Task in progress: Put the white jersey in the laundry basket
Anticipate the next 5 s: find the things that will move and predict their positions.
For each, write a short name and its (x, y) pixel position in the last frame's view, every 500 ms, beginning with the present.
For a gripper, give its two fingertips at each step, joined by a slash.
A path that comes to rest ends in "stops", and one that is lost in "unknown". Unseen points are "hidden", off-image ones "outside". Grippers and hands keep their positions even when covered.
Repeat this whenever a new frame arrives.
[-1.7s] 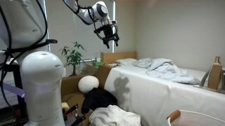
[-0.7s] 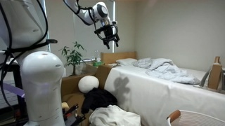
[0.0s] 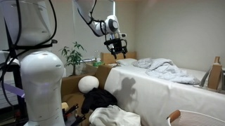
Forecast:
gripper: (125, 58)/(117, 59) (126, 71)/(118, 69) (126, 82)/(118, 79) (126, 84)/(118, 81) (125, 86)/(118, 83) (126, 96)/(119, 91) (126, 103)/(119, 99) (127, 110)/(120, 105) (126, 115)/(119, 110) (125, 119)/(118, 114) (124, 121)/(118, 116)

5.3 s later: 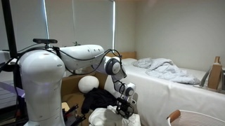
gripper: (122, 120)/(118, 116) (120, 117)/(119, 117) (122, 114)/(121, 114) (123, 109)/(122, 109) (124, 107)/(123, 107) (123, 101)/(122, 101) (122, 93)/(121, 93) (123, 94)/(120, 93) (125, 100)/(118, 97) (125, 107)/(117, 103) (125, 114)/(117, 110)

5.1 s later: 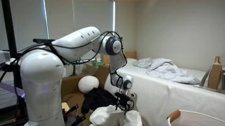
white jersey: (116, 117) (116, 117) (116, 117) (116, 117) (116, 117) (116, 117) (117, 116) (117, 114) (118, 112) (118, 109) (118, 105)
gripper: (124, 115)/(116, 110) (125, 116)/(117, 112) (126, 117)/(119, 113) (125, 117)/(120, 115) (124, 116)/(122, 116) (124, 116)/(123, 116) (124, 112)/(123, 111) (123, 105)/(122, 104) (121, 97)/(120, 97) (119, 92)/(118, 92) (119, 87)/(118, 86)

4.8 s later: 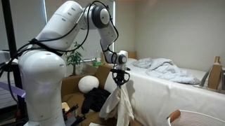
white jersey: (118, 106) (118, 103) (117, 100) (117, 96) (116, 95) (116, 95) (117, 98) (118, 95) (120, 89) (122, 81) (122, 69)
gripper: (119, 89)/(118, 88) (119, 84)/(118, 84) (119, 79)/(118, 79) (120, 73)/(118, 73) (119, 71)/(118, 71) (119, 71)/(118, 71) (119, 76)/(118, 76) (122, 73)/(120, 73) (120, 63)/(119, 63) (122, 52)/(120, 52) (123, 33)/(121, 34)

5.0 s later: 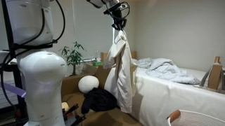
white jersey: (122, 69) (127, 60) (132, 52) (137, 44) (145, 38) (155, 33) (161, 33) (163, 36) (166, 38) (177, 30) (186, 32)
gripper: (123, 33)/(121, 34) (126, 18)/(125, 19) (131, 5)/(129, 6) outside outside outside outside outside outside outside outside

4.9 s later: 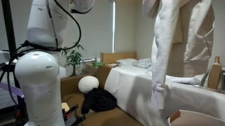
white jersey: (181, 31) (197, 33) (202, 40) (209, 47) (213, 54) (210, 58) (210, 60) (209, 66) (209, 67) (205, 71) (199, 76)

